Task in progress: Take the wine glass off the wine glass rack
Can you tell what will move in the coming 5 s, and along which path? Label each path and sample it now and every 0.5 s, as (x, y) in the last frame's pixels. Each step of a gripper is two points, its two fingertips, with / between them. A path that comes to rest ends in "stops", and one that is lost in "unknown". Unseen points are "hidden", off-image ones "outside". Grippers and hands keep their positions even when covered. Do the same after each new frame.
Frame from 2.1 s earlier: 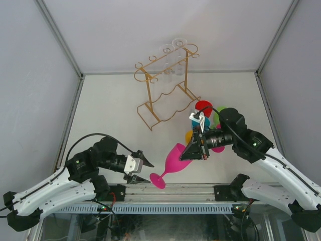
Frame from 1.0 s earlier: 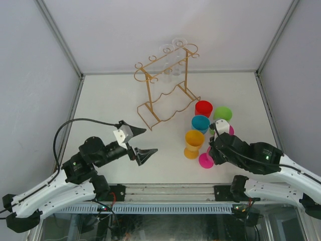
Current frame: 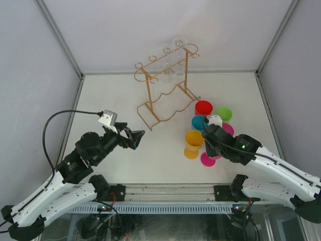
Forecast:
gold wire glass rack: (167, 84) (167, 84) (167, 84) (167, 84) (167, 84) (167, 84) (167, 84) (162, 85) (148, 88) (144, 93) (143, 93)
clear flute wine glass: (179, 56) (179, 56) (178, 56) (179, 56) (178, 56) (178, 56) (179, 56) (175, 58) (165, 63) (164, 68) (163, 68)
clear flute wine glass: (168, 63) (168, 63) (168, 63) (168, 63) (168, 63) (168, 63) (167, 63) (163, 64) (152, 69) (149, 73) (149, 74)
robot's left gripper: (128, 123)/(144, 130) (125, 125)/(142, 130) (123, 124)/(140, 128) (122, 125)/(139, 128) (121, 126)/(139, 127) (123, 120)/(140, 121) (123, 120)/(140, 121) (123, 120)/(140, 121) (117, 121)/(134, 121) (115, 122)/(132, 122) (115, 122)/(132, 122)
robot's right gripper: (207, 148)/(208, 148) (206, 146)/(210, 145) (204, 130)/(210, 128) (205, 88)/(211, 89) (182, 55)/(188, 57) (190, 37)/(202, 40) (190, 51)/(201, 53) (183, 55)/(192, 55) (168, 70)/(177, 68) (162, 78)/(172, 75) (174, 47)/(183, 47)

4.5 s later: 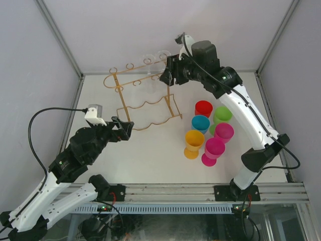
clear flute wine glass: (164, 68) (163, 68) (162, 68) (162, 68) (162, 67) (162, 63) (163, 55) (178, 53) (199, 60) (199, 77) (179, 107)
robot's left gripper: (115, 122)/(132, 122) (115, 122)/(132, 122) (114, 123)/(131, 123) (114, 123)/(131, 123) (114, 124)/(131, 123) (114, 124)/(131, 123) (114, 124)/(131, 123) (114, 124)/(131, 124) (119, 124)/(134, 125) (125, 125)/(139, 126) (130, 123)/(141, 126)
robot's right gripper: (162, 77)/(172, 74) (173, 46)/(181, 46) (166, 51)/(173, 53) (164, 54)/(170, 56) (167, 53)/(167, 53) (165, 49)/(165, 49) (166, 42)/(166, 42) (182, 38)/(182, 38) (204, 48)/(204, 48) (210, 68)/(210, 68) (186, 100)/(186, 100)

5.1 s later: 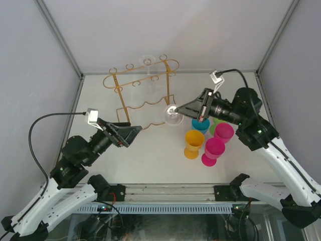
clear flute wine glass: (173, 115) (159, 124) (158, 126) (158, 128) (161, 129) (166, 139) (170, 147) (169, 152) (169, 154) (170, 155) (170, 149)
robot's left gripper: (130, 123)/(141, 126) (147, 126)/(151, 129) (158, 131)/(159, 132) (160, 131)/(160, 131) (161, 138)/(161, 138) (154, 169)/(154, 169) (154, 177)/(154, 177) (152, 180)/(152, 180) (149, 181)/(149, 181) (150, 164)/(149, 179) (147, 155)/(148, 178)
robot's right gripper: (177, 108)/(177, 108) (161, 119)/(162, 119) (159, 122)/(159, 122) (160, 123)/(160, 123) (170, 123)/(173, 118) (186, 113)/(190, 111) (177, 125)/(179, 123) (177, 134)/(177, 133) (175, 140)/(175, 140) stops

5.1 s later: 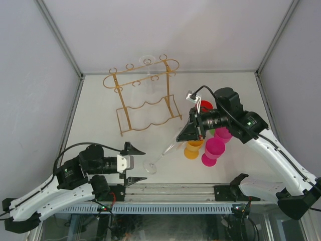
clear flute wine glass: (171, 147) (172, 140) (174, 134) (176, 132) stops
robot's left gripper: (146, 155)/(147, 177) (136, 141)/(145, 161) (122, 128)/(138, 134) (114, 126)/(129, 129) (113, 127)/(129, 129) (114, 128)/(130, 130) stops
robot's right gripper: (177, 139)/(177, 139) (171, 136)/(171, 136) (169, 130)/(169, 130) (172, 127)/(174, 126) (168, 122)/(173, 118) (169, 84)/(177, 81) (155, 57)/(162, 57) (150, 53)/(157, 54) (150, 58)/(156, 59) (149, 58)/(153, 59) (148, 58)/(151, 60)

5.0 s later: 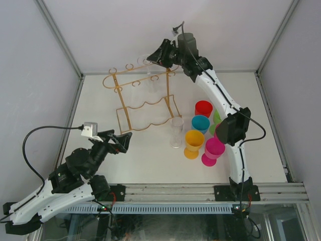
clear flute wine glass: (149, 72) (149, 67) (149, 62) (154, 53) (185, 49) (188, 71) (177, 98) (161, 110) (149, 115) (147, 116) (146, 119)
robot's left gripper: (114, 130)/(131, 132) (114, 130)/(130, 132) (114, 130)/(130, 132) (114, 130)/(130, 132) (114, 130)/(130, 132) (119, 130)/(135, 133) (129, 127)/(144, 131) (126, 127)/(138, 132) (136, 127)/(141, 131) (146, 129)/(147, 131) (149, 129)/(149, 130)
robot's right gripper: (148, 59)/(150, 61) (147, 58)/(148, 58) (149, 52)/(149, 52) (153, 44)/(154, 44) (188, 39)/(188, 39) (200, 65)/(200, 65) (184, 96)/(184, 96) (162, 109)/(163, 109) (152, 116)/(152, 116) (151, 118)/(151, 118) (150, 121)/(150, 121)

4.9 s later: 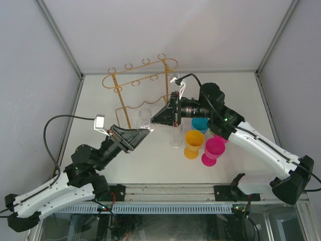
clear flute wine glass: (145, 119) (146, 122) (147, 127) (161, 142) (164, 147) (165, 148) (166, 151) (168, 146) (172, 145) (175, 148) (176, 149)
robot's left gripper: (148, 129)/(149, 130) (151, 131)/(151, 131) (152, 148)/(152, 148) (152, 173)/(152, 173) (150, 178)/(150, 178) (149, 180)/(149, 180) (147, 180)/(147, 180) (149, 163)/(147, 186) (141, 150)/(147, 170) (111, 128)/(129, 132) (93, 125)/(113, 123)
robot's right gripper: (151, 120)/(151, 120) (151, 124)/(152, 124) (171, 110)/(174, 105) (177, 110)/(183, 106) (171, 117)/(176, 115) (169, 125)/(171, 125) (170, 138)/(170, 138) (171, 135)/(171, 135) (170, 145)/(170, 144) (172, 147)/(173, 145) (168, 140)/(179, 127)

